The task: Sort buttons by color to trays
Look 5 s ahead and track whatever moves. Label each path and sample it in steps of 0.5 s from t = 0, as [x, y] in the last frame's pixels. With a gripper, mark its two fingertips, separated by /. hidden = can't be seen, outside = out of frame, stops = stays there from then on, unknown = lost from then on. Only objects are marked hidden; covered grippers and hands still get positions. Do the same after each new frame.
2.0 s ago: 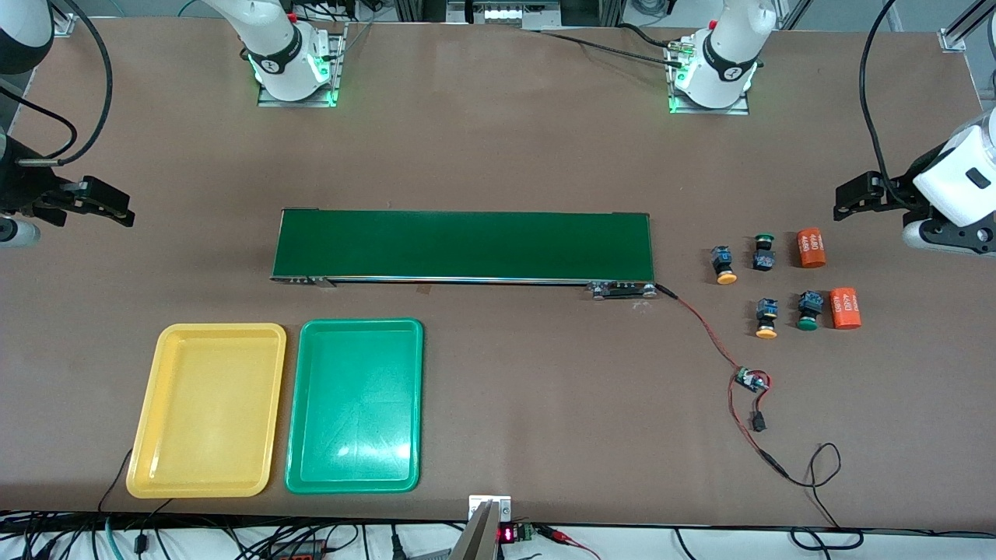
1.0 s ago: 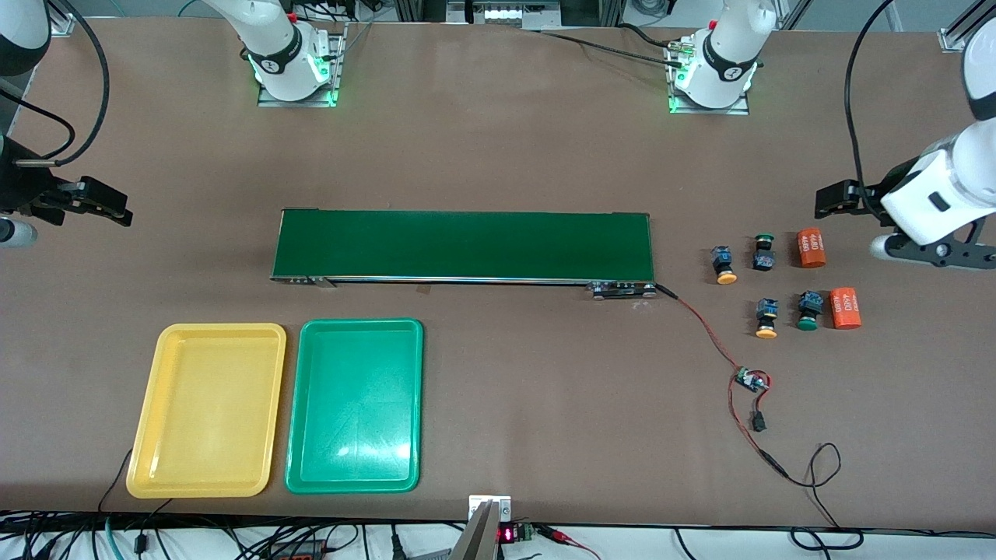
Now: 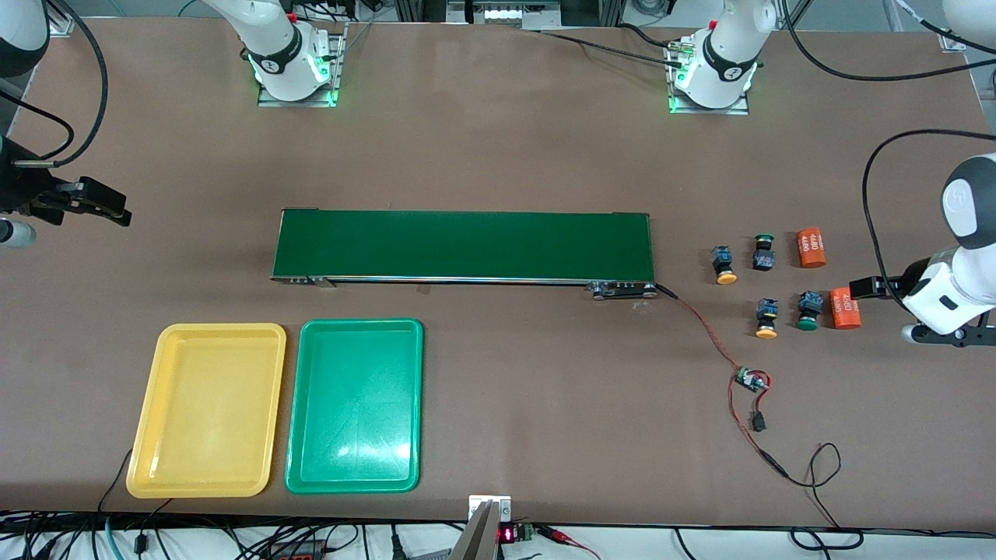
orange cylinder: [845, 308] [845, 308] [845, 308] [846, 308] [828, 302] [770, 286] [695, 266] [642, 247] [624, 240] [615, 239] [605, 235]
robot's left gripper: [854, 296]/[906, 297] [850, 303]/[898, 307] [838, 304]/[882, 308] [828, 310]/[859, 314] [832, 302]/[855, 306] [775, 269]/[795, 282] [692, 248]/[701, 270] [622, 237]/[624, 260] [619, 235]/[620, 258] [620, 228]/[621, 266] [652, 221]/[668, 263]

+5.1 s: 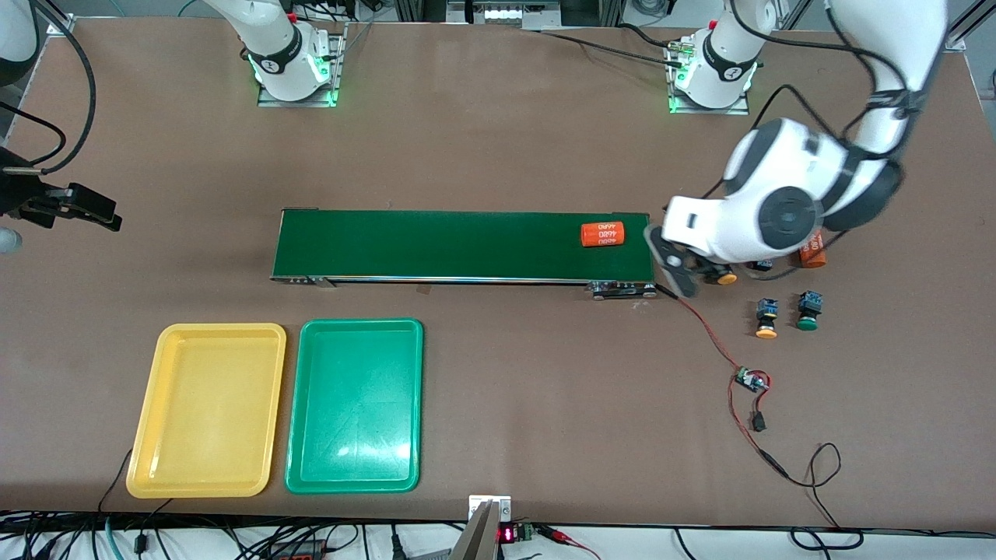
orange cylinder: [602, 233] [593, 235] [583, 235] [573, 235] [564, 235] [555, 234] [546, 233] [537, 233] [527, 234] [519, 236] [510, 239]
yellow push button: [766, 319] [766, 319] [766, 319] [766, 319] [766, 319] [766, 319] hidden hidden hidden [605, 240] [598, 240]
robot's left gripper: [669, 225]/[693, 265] [727, 263]/[774, 279] [773, 290]/[818, 295] [754, 306]/[796, 307] [749, 307]/[781, 309] [755, 309]/[769, 310] [726, 280]/[741, 282] [642, 239]/[657, 242] [607, 226]/[621, 228] [605, 227]/[640, 229] [678, 246]/[725, 242]

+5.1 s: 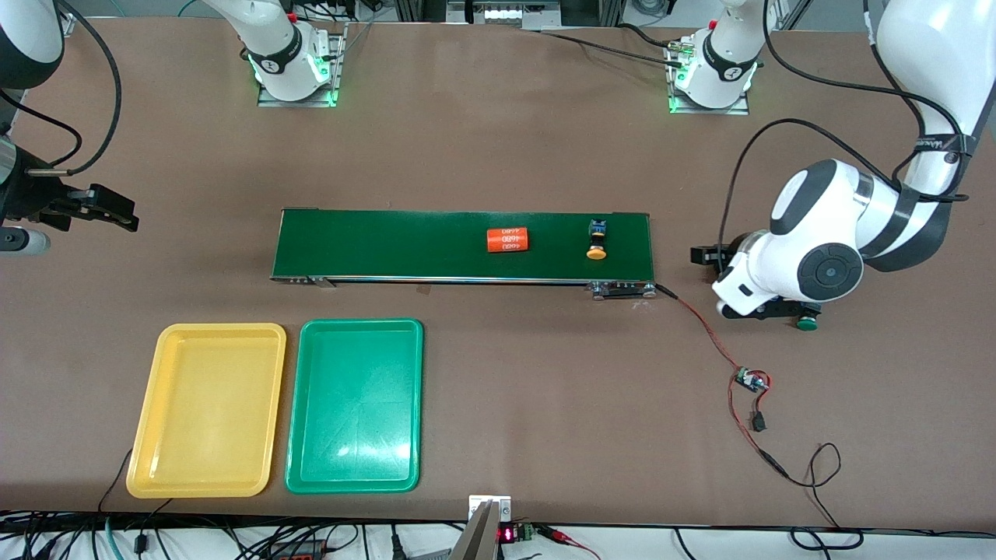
orange cylinder: [507, 240] [499, 241] [491, 241] [482, 241] [474, 241] [465, 241] [457, 241] [448, 241] [439, 241] [430, 241] [421, 240]
yellow push button: [596, 240] [587, 240] [580, 240] [572, 240] [564, 240] [555, 240] [547, 240] [538, 240] [528, 240] [519, 240] [510, 240]
robot's left gripper: [699, 251]/[746, 248] [707, 254]/[749, 253] [703, 257]/[744, 256] [705, 256]/[730, 256] [712, 258]/[726, 258] [671, 239]/[686, 240] [617, 225]/[632, 224] [611, 230]/[636, 229] [631, 235]/[675, 231] [731, 265]/[778, 267] [783, 281]/[827, 289]
robot's right gripper: [71, 226]/[133, 226] [74, 225]/[136, 225] [78, 227]/[140, 227] [82, 223]/[142, 225] [83, 222]/[143, 225] [85, 223]/[145, 226] [85, 225]/[145, 227] [97, 233]/[155, 236] [122, 257]/[175, 260] [198, 267]/[249, 265] [292, 261]/[343, 260]

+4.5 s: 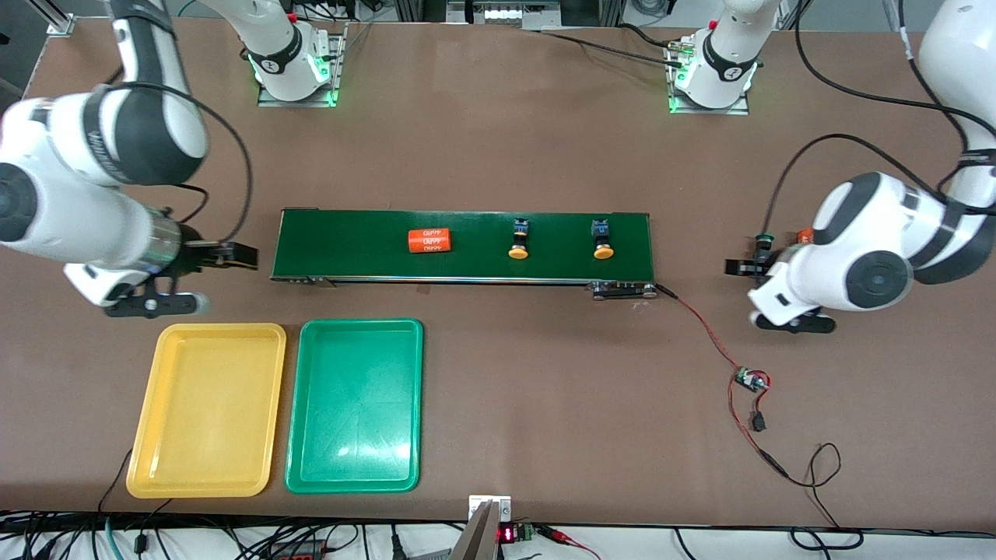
orange cylinder: [430, 241] [421, 240] [411, 240] [401, 240] [393, 240] [386, 240] [377, 240] hidden hidden hidden [343, 240]
yellow push button: [518, 240] [509, 240] [501, 240] [492, 240] [483, 240] [475, 240] [468, 246] [418, 283] [331, 317] [242, 339] [204, 359]
yellow push button: [601, 240] [592, 240] [583, 240] [574, 240] [566, 240] [558, 240] [549, 240] [541, 240] [532, 240] [523, 240] [514, 240]
green push button: hidden hidden [809, 310] [809, 310] [803, 306] [762, 294] [719, 285] hidden hidden hidden [593, 241]
robot's left gripper: [737, 266]/[784, 269] [783, 282]/[827, 292] [793, 293]/[833, 305] [793, 300]/[818, 308] [795, 300]/[812, 307] [760, 281]/[778, 289] [660, 254]/[678, 258] [624, 237]/[641, 241] [604, 227]/[629, 231] [677, 243]/[724, 246] [767, 261]/[814, 268]
robot's right gripper: [204, 267]/[255, 265] [299, 259]/[349, 258] [379, 244]/[426, 250] [431, 230]/[476, 237] [454, 238]/[497, 243] [459, 240]/[499, 244] [470, 247]/[485, 249] [422, 286]/[437, 291] [291, 335]/[306, 340] [200, 354]/[216, 355] [192, 369]/[209, 367]

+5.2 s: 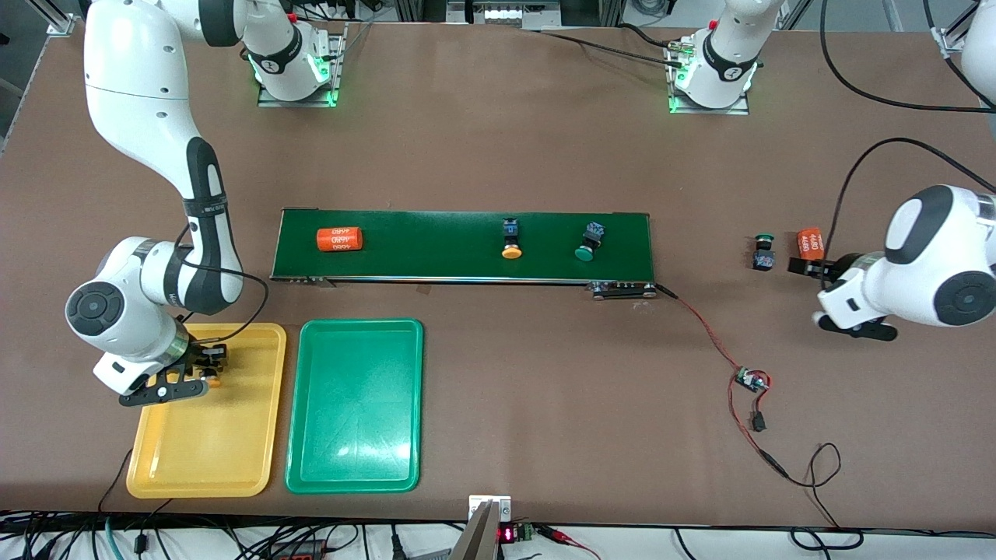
orange cylinder: [339, 240] [330, 240] [321, 238] [311, 238] [302, 238] [295, 238] [285, 238] [277, 238] [255, 247] hidden hidden
orange cylinder: [811, 247] [811, 247] [811, 247] [815, 250] [808, 251] [755, 247] hidden [638, 247] [626, 250] [618, 248] [609, 246]
yellow push button: [510, 240] [501, 240] [492, 240] [483, 240] [473, 240] [466, 240] [459, 241] [458, 243] [397, 283] [297, 328] [246, 354]
green push button: [590, 241] [579, 241] [571, 241] [562, 241] [552, 241] [544, 241] [535, 241] [528, 241] [519, 241] [511, 241] [503, 241]
robot's left gripper: [796, 264]/[842, 271] [811, 262]/[853, 266] [794, 249]/[831, 254] [802, 248]/[821, 253] [807, 252]/[829, 259] [739, 246]/[759, 258] [682, 243]/[697, 261] [632, 235]/[643, 255] [624, 240]/[629, 262] [616, 235]/[620, 260] [641, 225]/[656, 267]
robot's right gripper: [191, 371]/[218, 367] [195, 363]/[242, 355] [255, 317]/[303, 313] [371, 270]/[419, 269] [416, 240]/[461, 242] [436, 236]/[479, 239] [432, 245]/[472, 248] [447, 248]/[462, 249] [396, 286]/[412, 290] [263, 343]/[279, 347] [241, 367]/[258, 369]

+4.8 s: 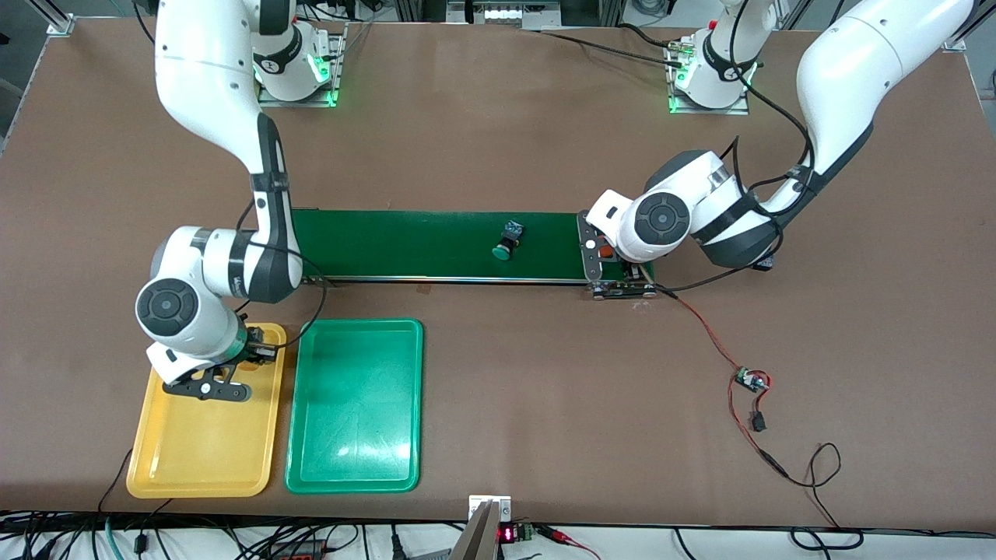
orange cylinder: [613, 247] [605, 245] [596, 242] [588, 240] [580, 240] [572, 240] [564, 240] [555, 242] [547, 244] [539, 244] [531, 244]
yellow push button: [244, 352] [249, 357] [253, 363] [257, 369] [257, 369] [257, 369] [257, 369] [257, 369] [257, 369] hidden hidden
green push button: [507, 241] [499, 241] [490, 240] [482, 240] [474, 240] [465, 240] [460, 241] [451, 247] [411, 274] [338, 324] [308, 357]
green push button: [764, 252] [764, 252] [764, 252] [764, 252] [764, 252] [764, 252] [764, 252] [761, 250] [738, 243] [674, 236] [628, 236]
robot's left gripper: [620, 229]/[626, 267] [666, 226]/[695, 264] [719, 240]/[764, 268] [770, 256]/[821, 273] [803, 262]/[855, 264] [763, 256]/[806, 259] [743, 257]/[782, 262] [748, 256]/[767, 259] [728, 248]/[745, 252] [648, 231]/[666, 234] [614, 242]/[631, 244]
robot's right gripper: [241, 358]/[258, 360] [246, 377]/[262, 378] [235, 369]/[278, 371] [283, 313]/[330, 318] [358, 275]/[403, 284] [424, 232]/[467, 246] [438, 239]/[477, 254] [448, 247]/[464, 254] [412, 273]/[426, 280] [311, 331]/[327, 335] [291, 370]/[308, 371]

